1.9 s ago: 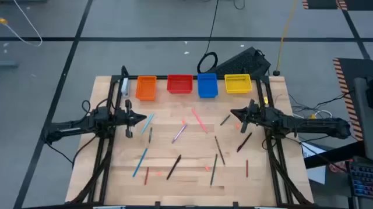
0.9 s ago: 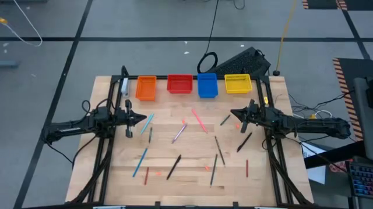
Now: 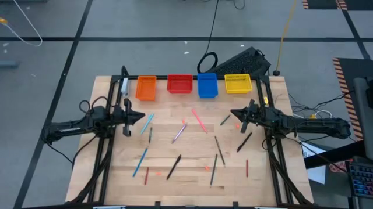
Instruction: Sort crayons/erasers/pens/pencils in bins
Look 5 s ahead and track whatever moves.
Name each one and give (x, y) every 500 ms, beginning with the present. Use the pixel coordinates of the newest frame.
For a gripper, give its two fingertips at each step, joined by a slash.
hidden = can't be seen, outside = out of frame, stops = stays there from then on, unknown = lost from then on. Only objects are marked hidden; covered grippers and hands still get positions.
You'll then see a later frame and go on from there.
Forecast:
light blue pen: (147, 124) (147, 124) (147, 124) (147, 124) (147, 124) (147, 124) (147, 123) (145, 122) (147, 109) (146, 99) (145, 90)
robot's left gripper: (146, 115)/(146, 115) (145, 117)/(145, 118) (149, 123)/(149, 124) (148, 120)/(148, 120) (147, 116)/(149, 119) (147, 114)/(151, 118) (148, 116)/(150, 118) (148, 118)/(149, 119) (151, 108)/(151, 108) (148, 71)/(148, 71) (146, 79)/(147, 79)

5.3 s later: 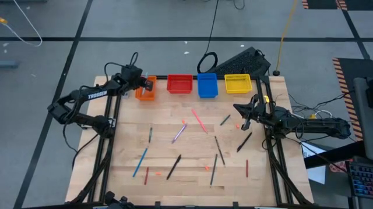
robot's left gripper: (146, 79)/(146, 80) (145, 83)/(146, 83) (145, 83)/(147, 84) (147, 78)/(149, 80) (154, 91)/(154, 91) stops
robot's right gripper: (233, 106)/(233, 106) (233, 106)/(233, 106) (233, 106)/(233, 106) (234, 104)/(234, 104) (229, 103)/(229, 103) (227, 106)/(227, 106) (232, 117)/(232, 117) (237, 126)/(240, 123) (236, 127)/(240, 125) stops

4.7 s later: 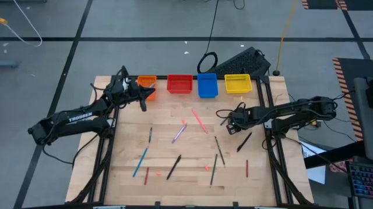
robot's right gripper: (236, 127)/(240, 126) (237, 127)/(238, 126) (223, 118)/(223, 117) (209, 91)/(210, 90) (206, 84)/(207, 84) (206, 87)/(207, 87) (208, 88)/(208, 88) (207, 88)/(208, 88) (206, 85)/(208, 83) (203, 92)/(203, 92) (207, 105)/(207, 105)

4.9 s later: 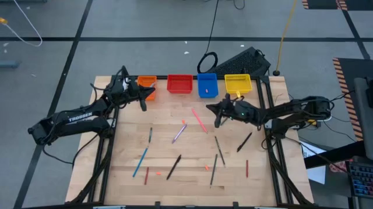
pink mechanical pencil: (200, 121) (200, 121) (200, 121) (200, 121) (200, 121) (200, 121) (200, 121) (200, 121) (201, 121) (206, 103) (213, 85)
robot's right gripper: (207, 105)/(207, 105) (206, 106)/(206, 106) (202, 108)/(202, 108) (202, 117)/(202, 117) (200, 122)/(201, 120) (200, 123)/(203, 120) (201, 122)/(203, 120) (202, 122)/(203, 122) (199, 122)/(200, 121) (199, 114)/(200, 113) (216, 85)/(217, 85)

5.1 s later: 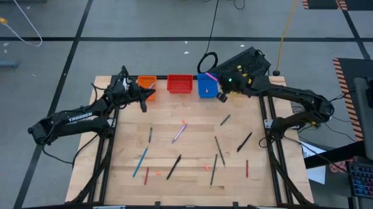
pink mechanical pencil: (217, 81) (233, 78) (234, 76) (237, 79) (235, 82) stops
robot's left gripper: (155, 90)/(156, 91) (155, 90)/(156, 91) (155, 90)/(156, 91) (155, 90)/(156, 91) (155, 90)/(156, 91) (155, 90)/(156, 91) (158, 95)/(158, 96) (167, 99)/(167, 99) (167, 105)/(167, 105) (166, 109)/(166, 110) (166, 119)/(167, 120)
robot's right gripper: (220, 83)/(221, 82) (234, 79)/(235, 79) (236, 78)/(237, 77) (239, 81)/(240, 81) (238, 80)/(239, 78) (229, 81)/(230, 80) (221, 99)/(221, 99) (222, 99)/(222, 99) (219, 106)/(219, 106) (218, 114)/(218, 114) (218, 115)/(218, 115)

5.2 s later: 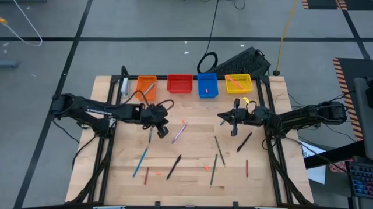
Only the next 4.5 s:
teal crayon: (150, 135) (150, 135) (150, 135) (150, 135) (148, 135) (150, 135) (160, 112) (168, 101) (176, 90) (178, 86)
robot's left gripper: (168, 121)/(168, 122) (154, 130)/(155, 130) (145, 129)/(151, 132) (149, 131)/(153, 132) (149, 132)/(151, 133) (152, 131)/(153, 132) (167, 105)/(168, 106) (180, 78)/(181, 79) (184, 81)/(185, 81) (183, 83)/(184, 83)
robot's right gripper: (218, 114)/(218, 114) (218, 113)/(218, 113) (221, 109)/(221, 109) (221, 105)/(221, 105) stops

